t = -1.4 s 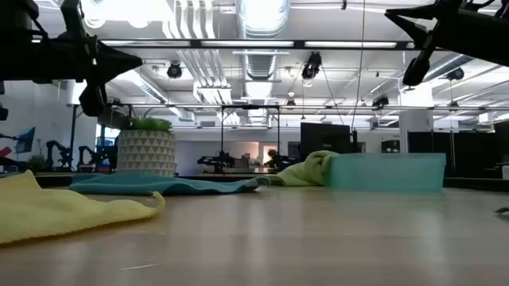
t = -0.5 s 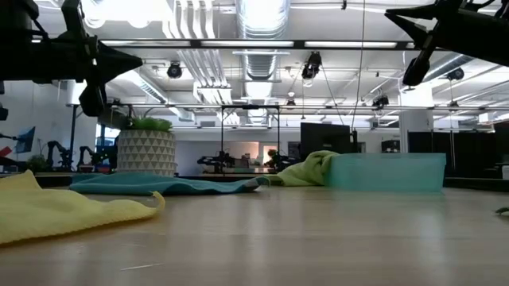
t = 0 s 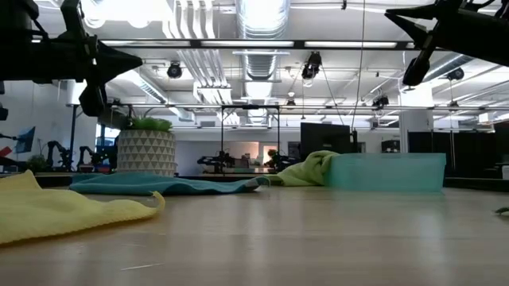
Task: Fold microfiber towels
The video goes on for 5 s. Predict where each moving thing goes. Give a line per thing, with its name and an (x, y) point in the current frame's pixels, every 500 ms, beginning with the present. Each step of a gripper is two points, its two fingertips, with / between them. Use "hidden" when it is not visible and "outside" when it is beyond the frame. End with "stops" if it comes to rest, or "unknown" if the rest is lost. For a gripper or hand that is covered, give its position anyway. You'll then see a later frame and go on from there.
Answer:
robot's left gripper: (146, 75)/(146, 75) (146, 75)/(146, 75) (146, 75)/(146, 75) (146, 68)/(146, 68) outside outside outside outside (158, 5)/(158, 5) outside outside
robot's right gripper: (384, 13)/(384, 13) (384, 13)/(384, 13) (384, 13)/(384, 13) (386, 9)/(386, 9) outside outside outside outside outside (282, 74)/(281, 82) (260, 150)/(256, 146)

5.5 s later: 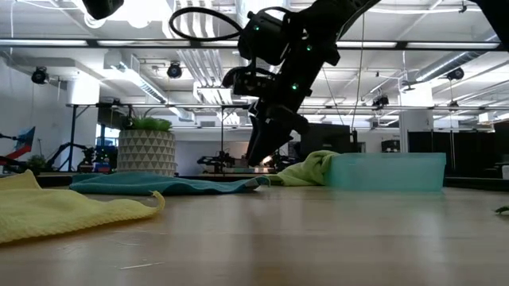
teal microfiber towel: (163, 184) (163, 184) (190, 178) (220, 169) (234, 158) (236, 153) (228, 142) (227, 136) (267, 133) (258, 124) (264, 75)
robot's left gripper: outside outside outside outside (218, 42)/(222, 34) (240, 101)/(259, 90) (205, 114)/(221, 113) (165, 115)/(176, 117) (146, 114)/(155, 116) (203, 90)/(207, 89) (233, 57)/(238, 54)
robot's right gripper: (250, 161)/(248, 157) (251, 169)/(249, 164) (260, 185)/(260, 184) (265, 117)/(265, 117) (267, 83)/(267, 83) (260, 74)/(260, 74) (257, 58)/(257, 58) (258, 51)/(258, 51) (266, 41)/(266, 41) (259, 27)/(259, 27) outside

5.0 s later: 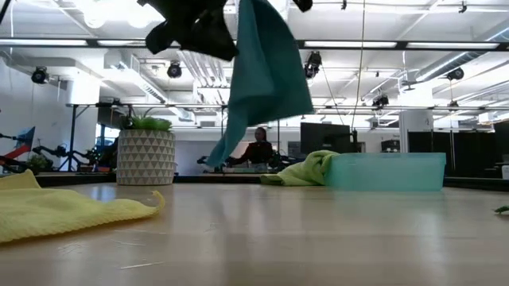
teal microfiber towel: (264, 75) (269, 60) (273, 32) (275, 25) (260, 24) (258, 33) (219, 22) (147, 14) (151, 14) (169, 13) (171, 9)
robot's left gripper: (233, 57)/(238, 54) (262, 18)/(271, 13) (259, 33)/(272, 51) (257, 25)/(272, 43) (241, 8)/(258, 22) outside outside outside outside outside outside

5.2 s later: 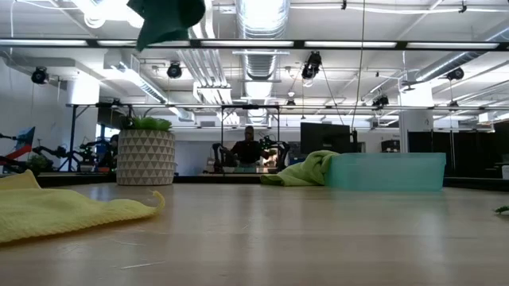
teal microfiber towel: (165, 6) (174, 11) (182, 15) (203, 26) (243, 47) (293, 86) (279, 100) (272, 79) (199, 12) (278, 195) (279, 201)
robot's left gripper: outside outside outside outside outside (205, 6)/(205, 6) (218, 41)/(218, 41) outside outside (203, 148)/(203, 148) (220, 158)/(221, 152)
robot's right gripper: outside outside outside outside outside outside (347, 27)/(347, 27) (377, 1)/(376, 1) outside (388, 146)/(388, 146) (353, 163)/(353, 163)

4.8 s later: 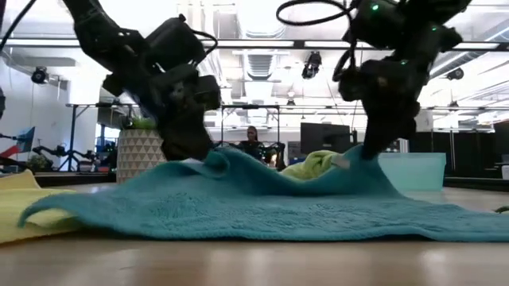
teal microfiber towel: (274, 202) (285, 199) (285, 203) (285, 204) (285, 205) (285, 205) (285, 205) (286, 205) (286, 205) (286, 205) (295, 205)
yellow microfiber towel: (52, 211) (51, 209) (51, 209) (51, 209) (51, 209) (49, 208) (43, 205) (37, 202) stops
robot's left gripper: (221, 161)/(221, 160) (213, 154)/(217, 140) (201, 155)/(210, 137) (188, 186)/(195, 178) (193, 155)/(193, 154) (68, 200)/(68, 200) outside (67, 122)/(67, 122) (109, 105)/(101, 100) (114, 196)/(60, 191) (143, 214)/(106, 223)
robot's right gripper: (364, 160)/(364, 160) (356, 157)/(358, 158) (346, 112)/(350, 118) (351, 145)/(353, 151) (376, 161)/(375, 167) (418, 201)/(415, 205) (420, 193)/(417, 196) (483, 134)/(468, 143) outside/(468, 125) outside/(460, 142) outside/(468, 175)

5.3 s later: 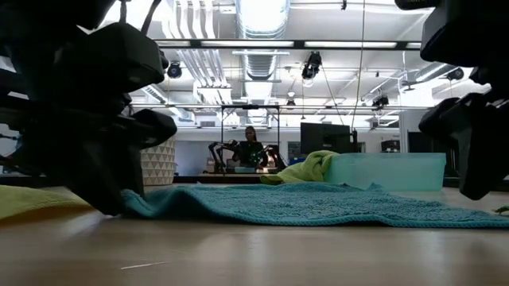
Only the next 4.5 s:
teal microfiber towel: (301, 205) (301, 204) (302, 189) (308, 171) (317, 170) (317, 175) (313, 181) (314, 185) (314, 191) (313, 193)
robot's left gripper: (126, 219)/(113, 223) (106, 225)/(105, 225) (93, 186)/(92, 186) (78, 159)/(78, 159) (144, 141)/(144, 141) (185, 146)/(185, 146) (193, 153)/(193, 153) (202, 156)/(202, 156) (201, 169)/(201, 169) (204, 161)/(206, 153)
robot's right gripper: outside/(471, 194) outside/(474, 232) outside outside (474, 125)/(474, 125) (432, 151)/(432, 151) (405, 165)/(405, 165) (407, 177)/(407, 177) (391, 171)/(391, 172) (380, 119)/(380, 126)

